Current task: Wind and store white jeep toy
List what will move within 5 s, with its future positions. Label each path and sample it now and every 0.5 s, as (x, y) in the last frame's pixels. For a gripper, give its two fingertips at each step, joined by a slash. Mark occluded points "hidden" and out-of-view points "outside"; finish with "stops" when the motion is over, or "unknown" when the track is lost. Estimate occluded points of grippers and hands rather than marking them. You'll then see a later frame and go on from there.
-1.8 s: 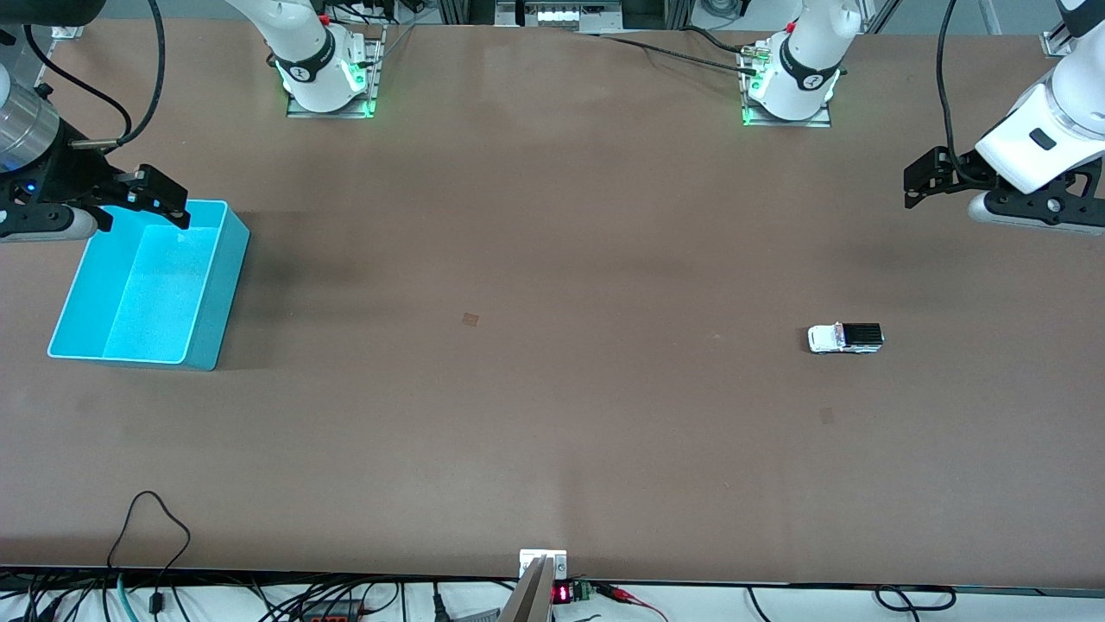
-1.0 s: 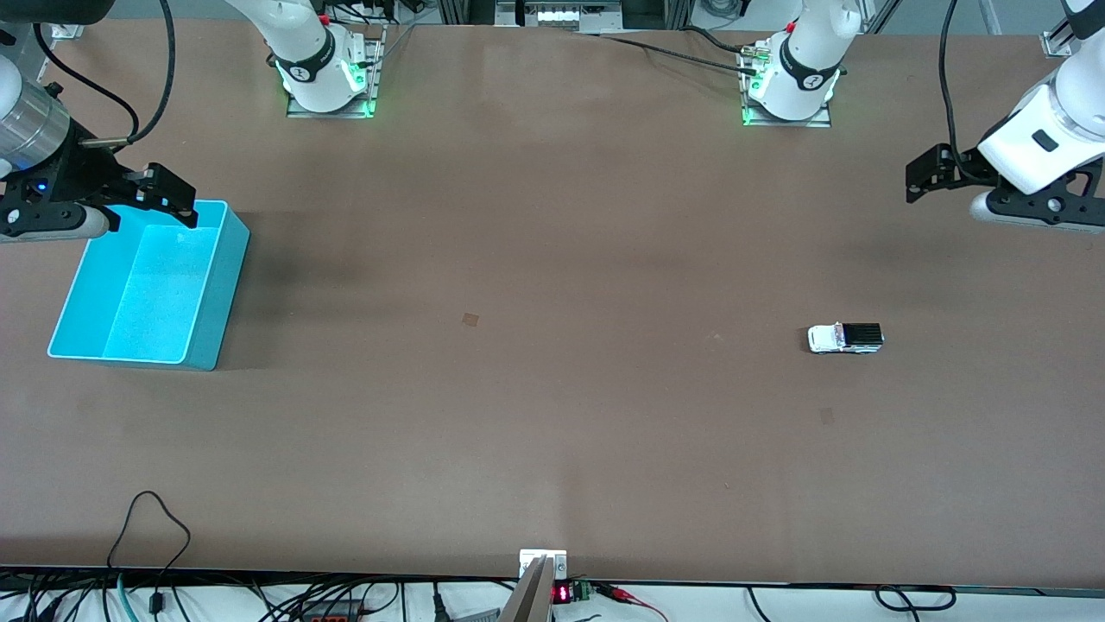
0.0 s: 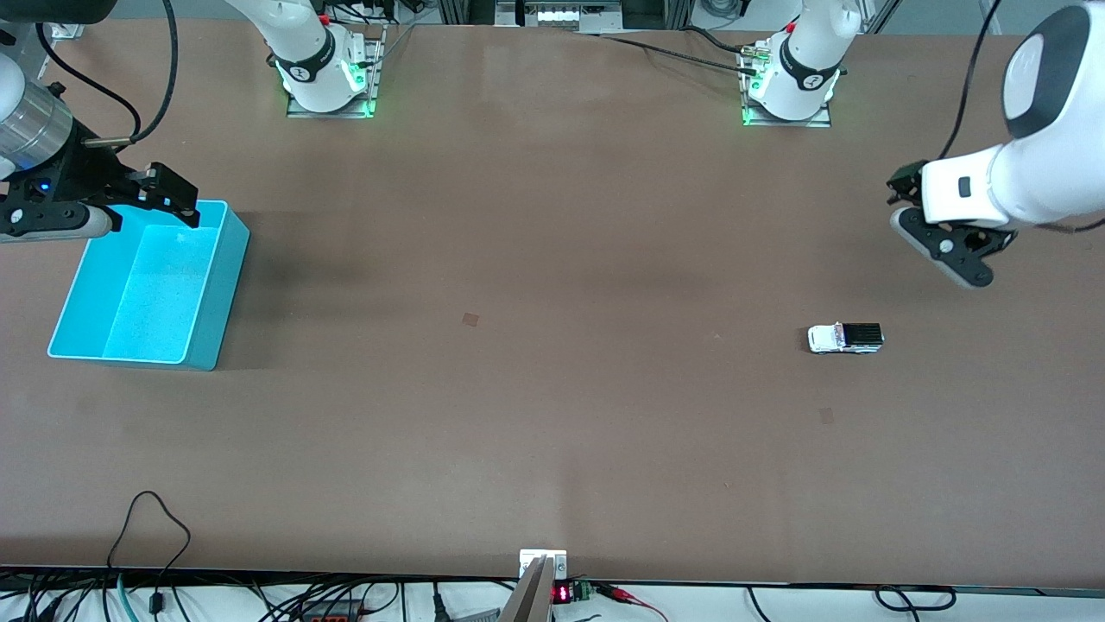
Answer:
white toy jeep: (846, 339) (846, 339) (846, 339) (846, 339) (846, 339) (846, 339) (863, 337) (905, 335) (935, 335) (946, 335) (931, 332)
robot's left gripper: (894, 197)/(943, 237) (896, 255)/(926, 305) (878, 284)/(892, 332) (855, 306)/(866, 351) (851, 316)/(860, 356) (850, 325)/(854, 348) (859, 325)/(863, 348) (921, 323)/(925, 346) (940, 323)/(944, 346) (953, 323)/(958, 345) (940, 307)/(943, 346)

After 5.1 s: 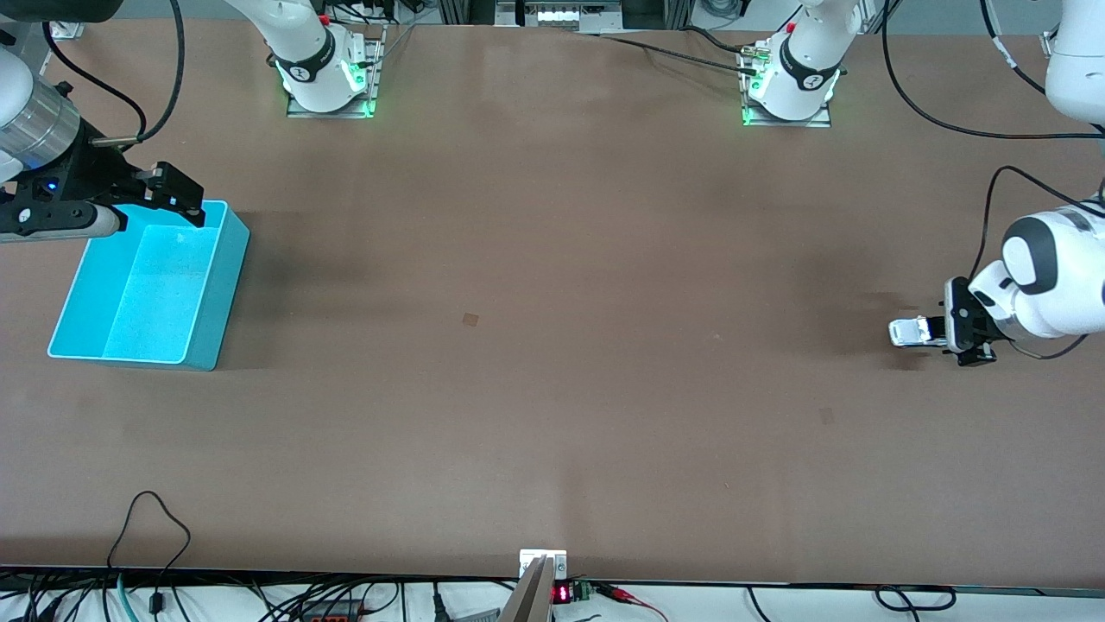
white toy jeep: (927, 332) (837, 334) (747, 336) (657, 339) (544, 341) (438, 342) (356, 344) (342, 344) (328, 344) (316, 344) (316, 344)
robot's left gripper: (942, 306)/(945, 349) (941, 300)/(948, 347) (929, 280)/(948, 328) (910, 263)/(954, 305) (896, 268)/(965, 277) (929, 227)/(998, 231) (925, 197)/(993, 206) (931, 191)/(1001, 201) stops
robot's right gripper: (125, 220)/(196, 217) (125, 220)/(196, 217) (125, 220)/(196, 217) (125, 220)/(196, 217) (124, 220)/(196, 217) (122, 221)/(193, 218) (118, 226)/(187, 225) (134, 261)/(197, 249) (169, 317)/(210, 274) (247, 364)/(259, 313) (300, 364)/(305, 318)

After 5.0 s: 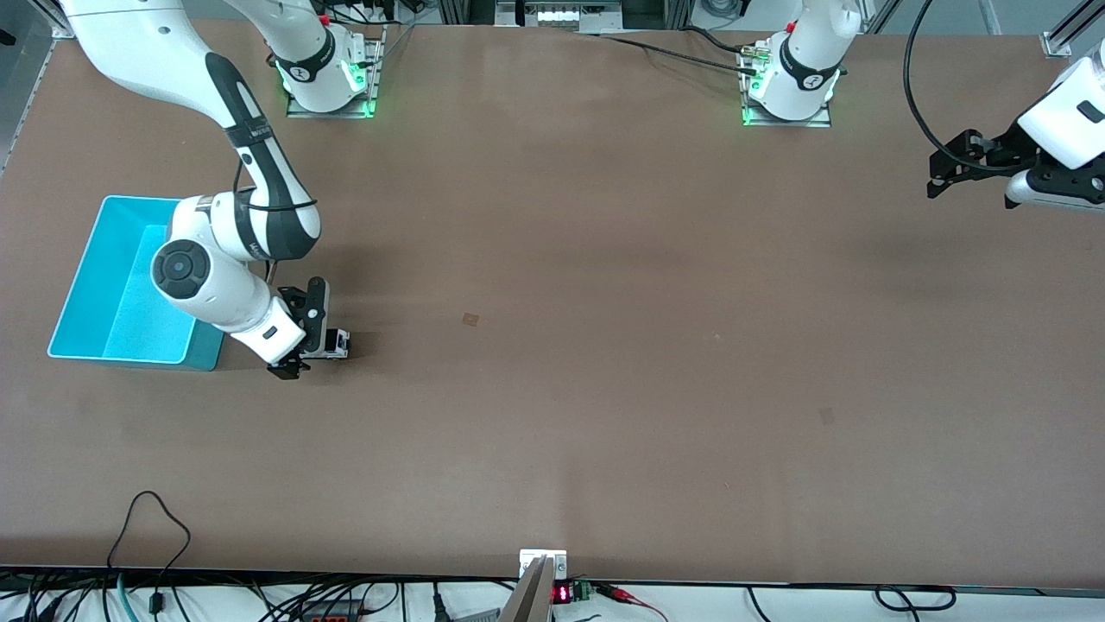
white toy jeep: (316, 344) (315, 344) (312, 347) (309, 349) (280, 365) (200, 351) (142, 332) (145, 302) (168, 283) (181, 276) (181, 276)
robot's right gripper: (300, 364)/(306, 318) (306, 362)/(311, 318) (306, 363)/(311, 324) (302, 357)/(305, 334) (275, 375)/(282, 351) (180, 357)/(201, 334) (107, 332)/(138, 318) (126, 296)/(154, 294) (150, 278)/(175, 279) (162, 269)/(186, 269) (138, 274)/(183, 275)

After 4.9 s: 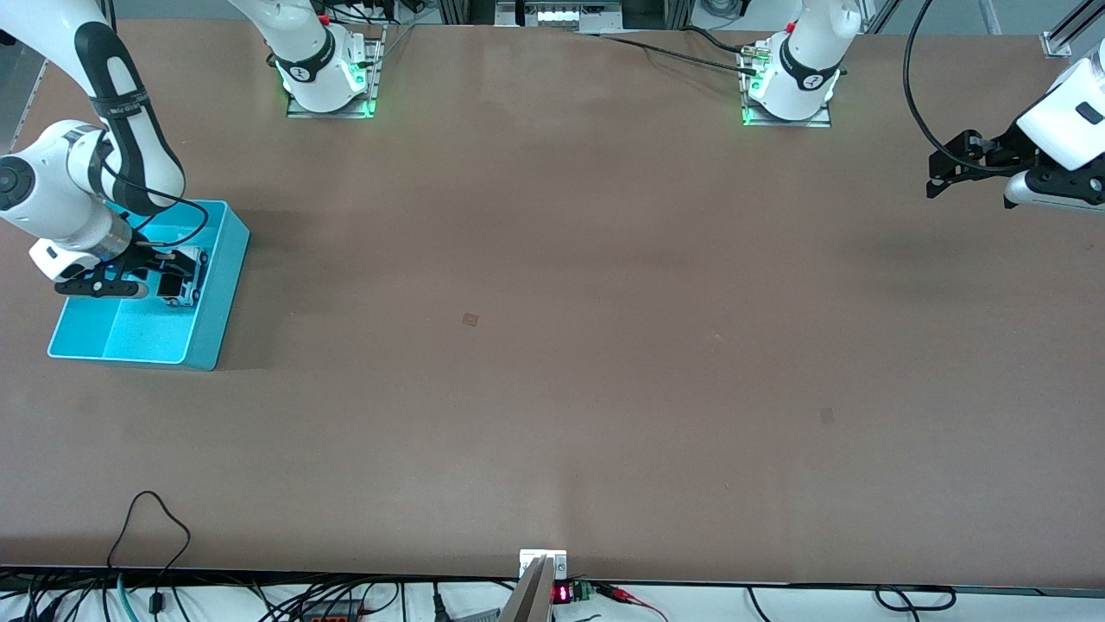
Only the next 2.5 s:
robot's right gripper: (143, 272)/(185, 274) (97, 285)/(151, 280) (70, 284)/(132, 278) (77, 272)/(143, 269) (107, 245)/(171, 248) (103, 236)/(173, 236)

